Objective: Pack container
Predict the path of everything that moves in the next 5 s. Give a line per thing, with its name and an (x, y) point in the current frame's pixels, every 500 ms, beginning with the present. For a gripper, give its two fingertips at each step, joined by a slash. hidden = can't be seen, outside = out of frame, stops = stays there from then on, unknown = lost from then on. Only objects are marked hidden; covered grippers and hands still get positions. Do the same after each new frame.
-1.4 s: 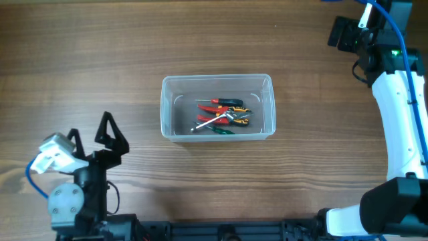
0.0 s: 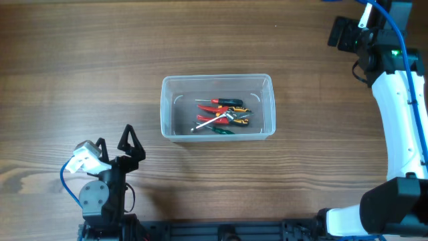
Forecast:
robot's left gripper: (103, 138)/(129, 126) (107, 140)/(133, 128) (102, 135)/(138, 132) stops
robot's right gripper: (338, 26)/(377, 31) (338, 26)/(377, 31) (338, 26)/(377, 31) (338, 26)/(377, 31) (338, 26)/(377, 31) (336, 11)/(385, 13) (391, 57)/outside (353, 106)/(408, 103) (310, 120)/(351, 112) (303, 121)/(340, 115) (309, 119)/(346, 117)

